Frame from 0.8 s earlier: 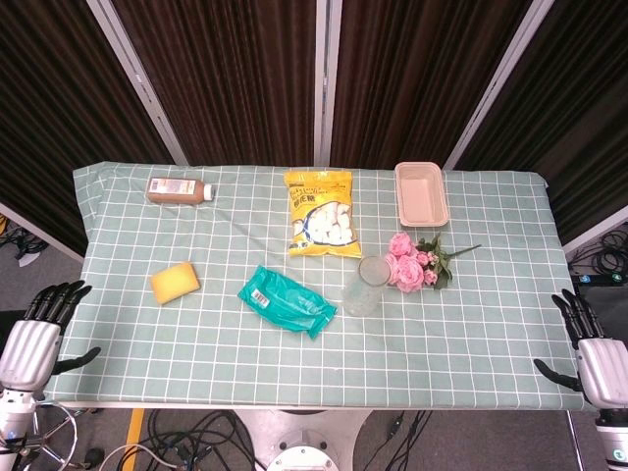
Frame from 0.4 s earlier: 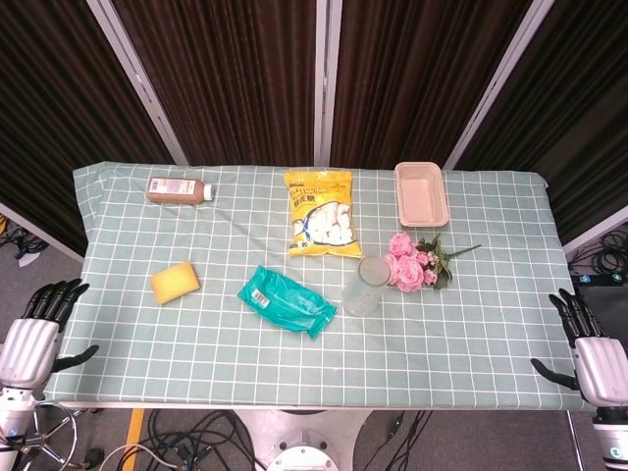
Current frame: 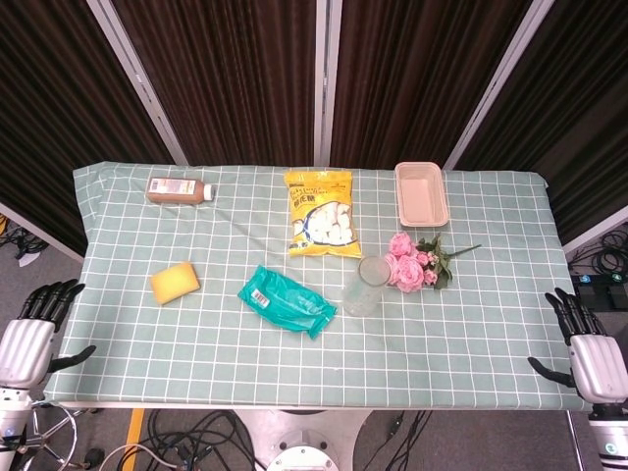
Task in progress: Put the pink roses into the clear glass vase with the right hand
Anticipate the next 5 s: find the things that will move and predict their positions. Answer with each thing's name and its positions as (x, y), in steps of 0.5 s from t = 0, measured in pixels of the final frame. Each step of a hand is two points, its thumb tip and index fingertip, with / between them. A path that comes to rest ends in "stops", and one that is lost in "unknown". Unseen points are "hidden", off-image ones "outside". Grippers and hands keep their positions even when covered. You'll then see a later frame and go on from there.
pink rose bouquet: (420, 262) (420, 262) (420, 262) (420, 262) (419, 261) (417, 260) (421, 265) (430, 262) (460, 234) (481, 213) (479, 214)
left robot hand: (95, 347)/(84, 285) (94, 350)/(83, 287) (91, 351)/(81, 290) (89, 353)/(78, 291) (86, 354)/(75, 292) (84, 354)/(73, 292) (83, 354)/(70, 292) (83, 354)/(70, 292) (87, 354)/(75, 291) stops
right robot hand: (528, 358)/(546, 293) (488, 325)/(492, 262) (450, 298)/(443, 239) (435, 294)/(424, 239) (425, 293)/(416, 239) (420, 289)/(412, 236) (424, 282)/(419, 242) (440, 280)/(435, 240) (483, 258)/(477, 205) (506, 242)/(504, 186) (492, 245)/(496, 198)

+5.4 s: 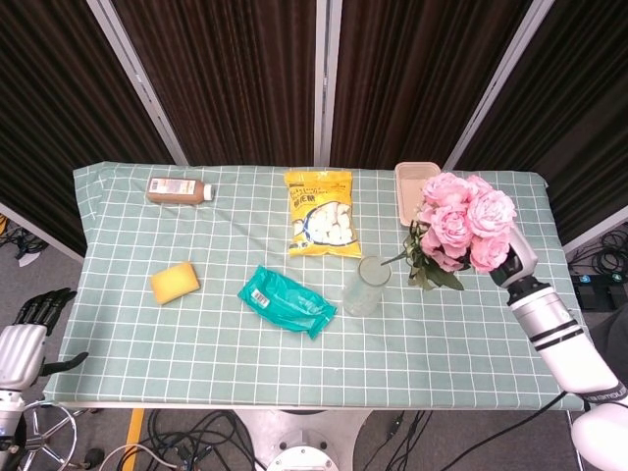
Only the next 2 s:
pink rose bouquet: (458, 229) (426, 237) (397, 246) (380, 249) (370, 247)
right robot hand: (465, 260)/(469, 218) (433, 266)/(436, 224) (409, 271)/(411, 228) (404, 272)/(404, 221) (405, 270)/(402, 205)

